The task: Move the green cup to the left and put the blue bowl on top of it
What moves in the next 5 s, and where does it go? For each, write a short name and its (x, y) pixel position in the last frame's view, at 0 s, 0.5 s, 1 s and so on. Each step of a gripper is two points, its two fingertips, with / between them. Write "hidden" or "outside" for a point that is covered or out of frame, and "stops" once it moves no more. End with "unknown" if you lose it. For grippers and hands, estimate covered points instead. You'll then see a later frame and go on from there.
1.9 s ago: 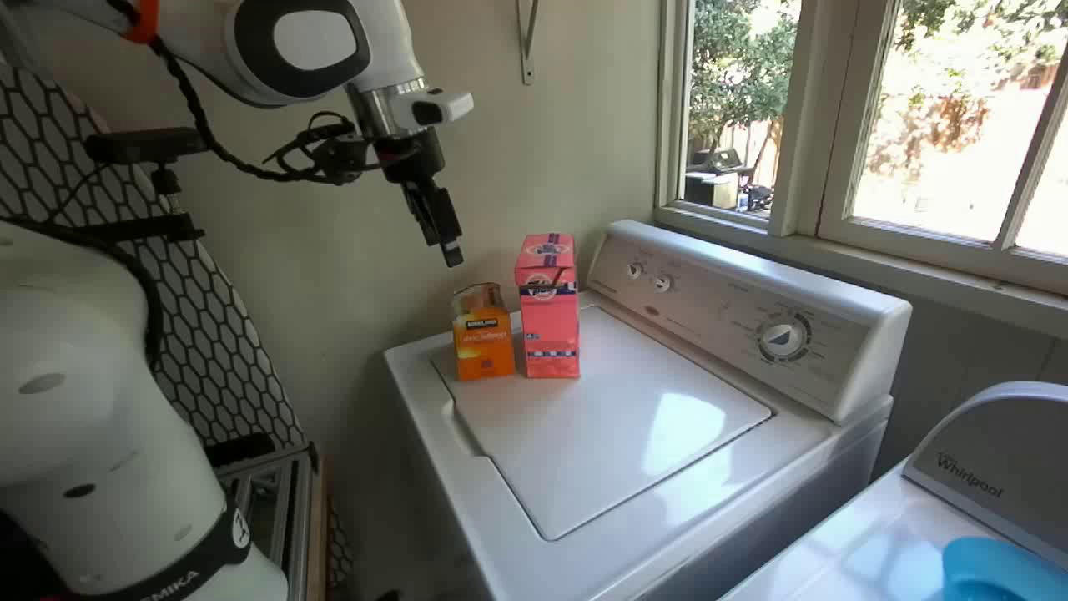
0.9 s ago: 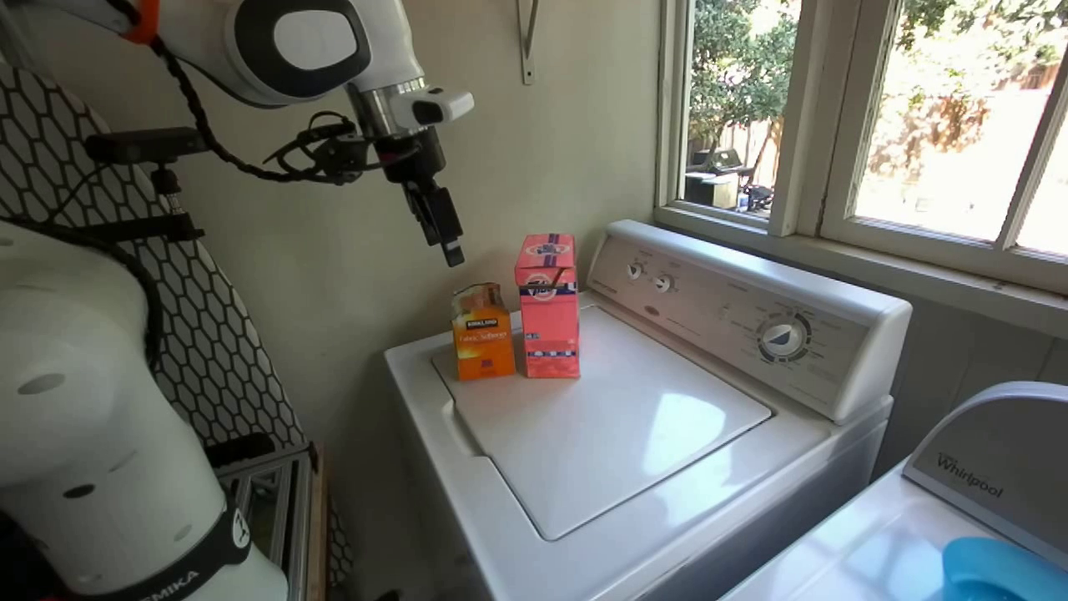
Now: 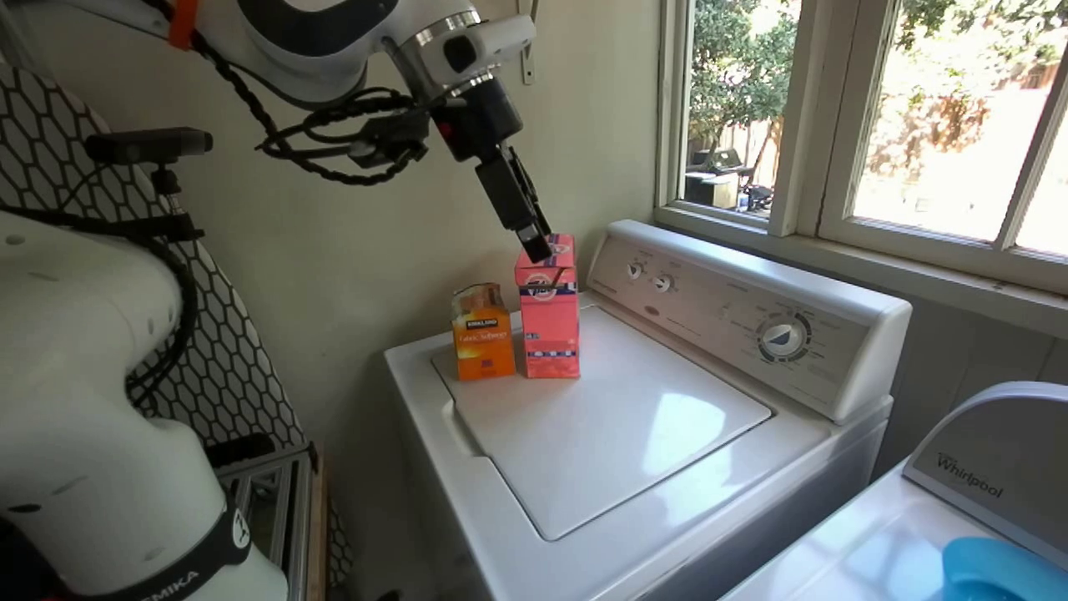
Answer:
gripper: (546, 260)/(545, 240) (577, 285)/(592, 258) (596, 291)/(618, 258) (719, 373)/(765, 311) (859, 469)/(910, 388) (871, 465)/(925, 385) outside outside outside outside outside

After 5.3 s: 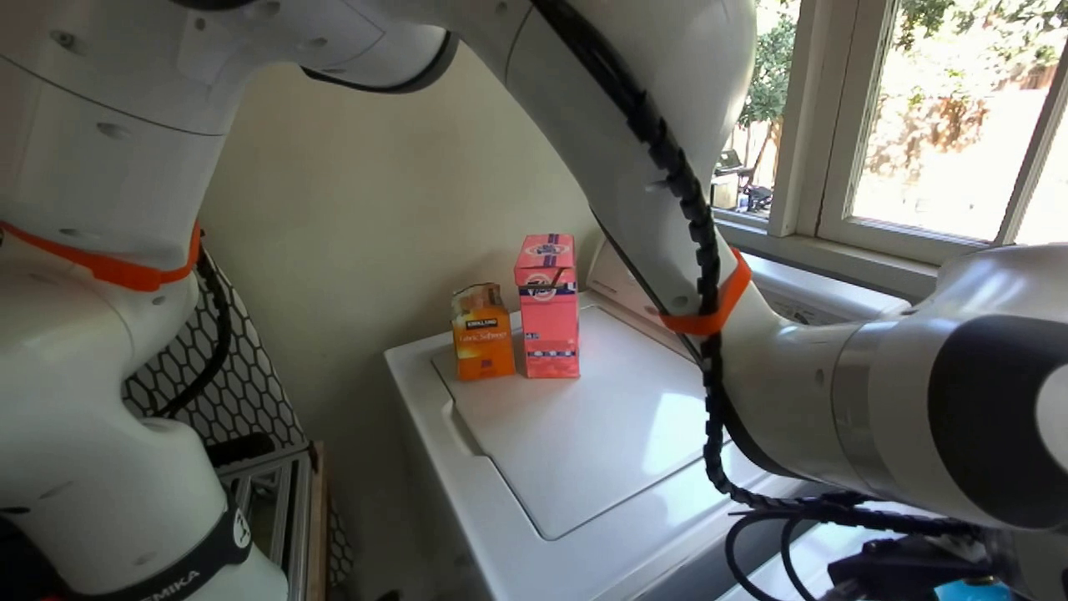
green cup with purple rim: hidden hidden hidden hidden hidden hidden (988, 551) (942, 522) (881, 442) (781, 384) (748, 382)
gripper: outside outside outside outside outside outside (1015, 575)/(1002, 515) (970, 540)/(952, 487) (908, 451)/(885, 413) (789, 362)/(762, 342) (757, 375)/(723, 361)

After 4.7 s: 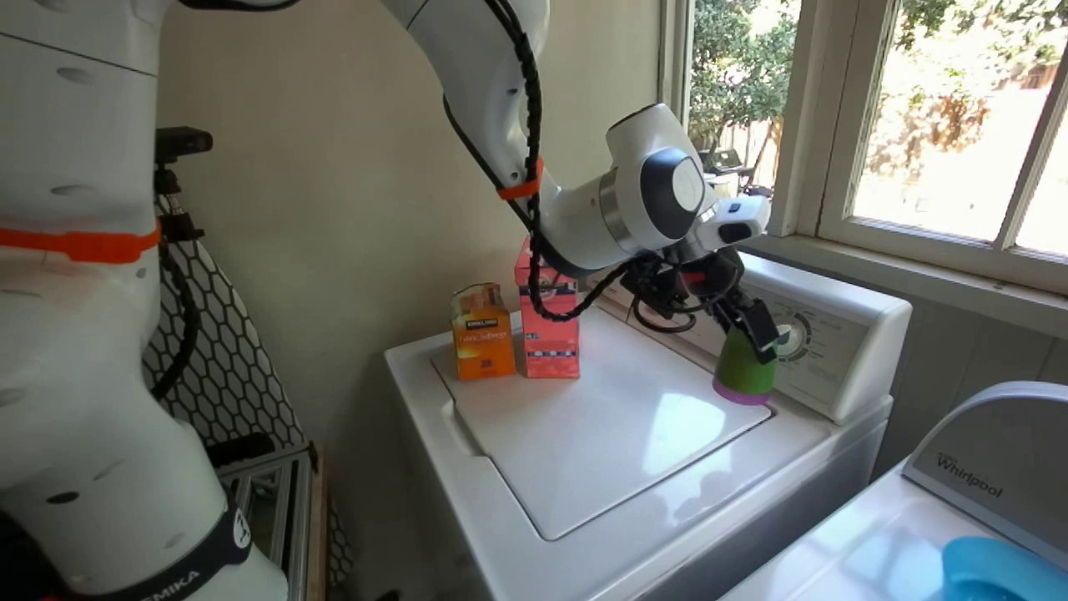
green cup with purple rim: (748, 364) (749, 391) (749, 402) (741, 407) (734, 410) stops
gripper: (769, 359)/(740, 341) (768, 386)/(730, 374) (772, 395)/(733, 383) (761, 398)/(724, 385) (757, 403)/(721, 389) (757, 404)/(723, 389) (760, 402)/(717, 384) (768, 377)/(726, 363) (772, 355)/(735, 345) (770, 363)/(734, 354) (834, 419)/(792, 396)

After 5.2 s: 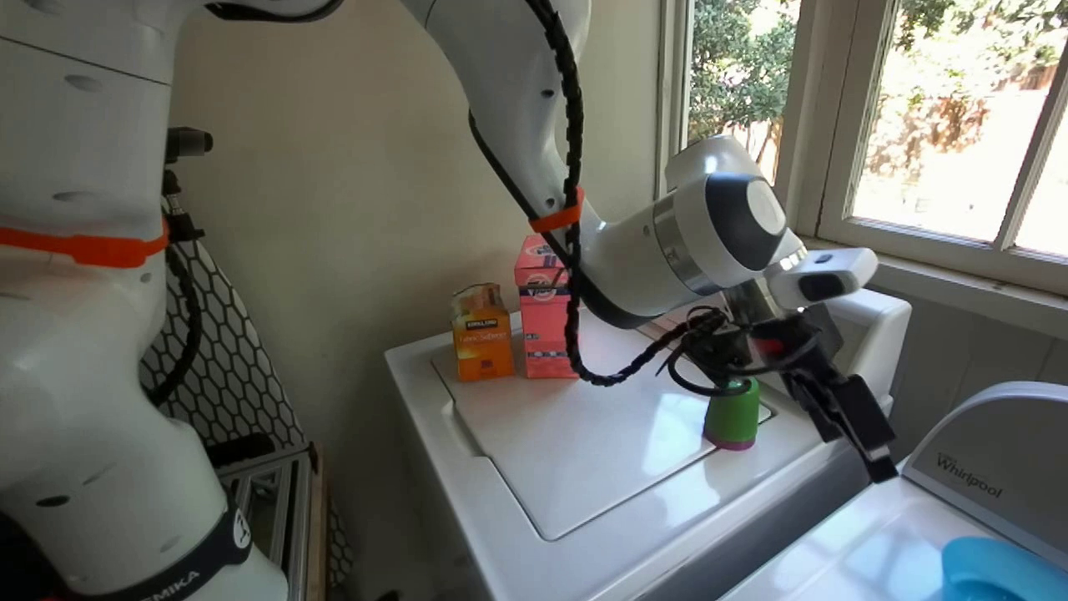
blue bowl: (1015, 589) (1015, 589) (1015, 589) (1015, 589) (1015, 589) (1015, 589) (1015, 589) (1015, 589) (1020, 591) (1007, 570) (963, 521)
gripper: (882, 471)/(832, 436) (905, 544)/(859, 492) outside/(892, 547) (969, 598)/(875, 529) (998, 593)/(896, 523) (992, 575)/(887, 513) (997, 587)/(891, 524) (998, 590)/(904, 533) (983, 579)/(948, 557) (984, 565)/(980, 562) (915, 486)/(911, 484)

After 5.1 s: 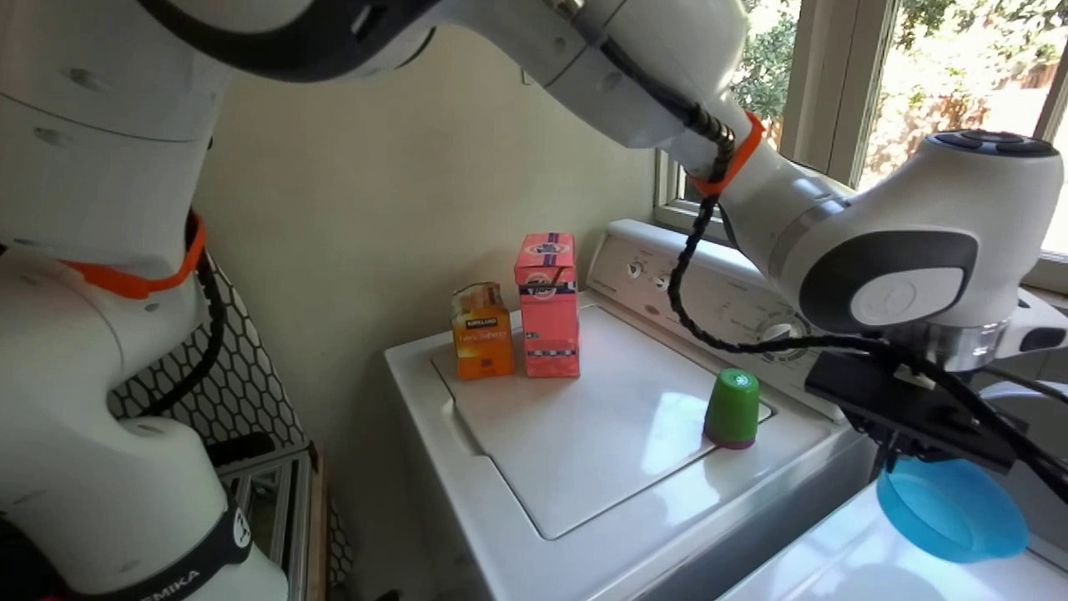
blue bowl: (951, 507) (854, 449) (849, 444) (811, 399) (766, 374) (757, 355) (749, 353) stops
gripper: (889, 470)/(886, 468) (800, 418)/(797, 417) (798, 416)/(795, 416) (772, 380)/(769, 379) (721, 365)/(719, 365) (710, 346)/(708, 346) (704, 344)/(701, 345) (699, 350)/(696, 351) stops

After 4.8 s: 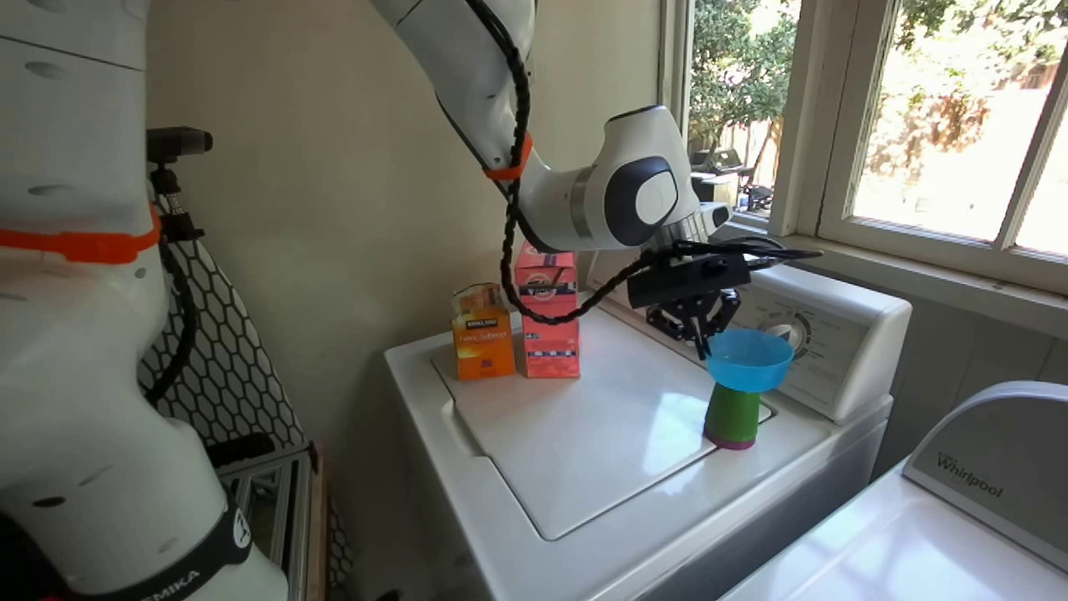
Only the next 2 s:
gripper: (707, 356)/(704, 356) (705, 353)/(702, 353) (705, 354)/(699, 355) (721, 348)/(681, 354) (737, 324)/(678, 340)

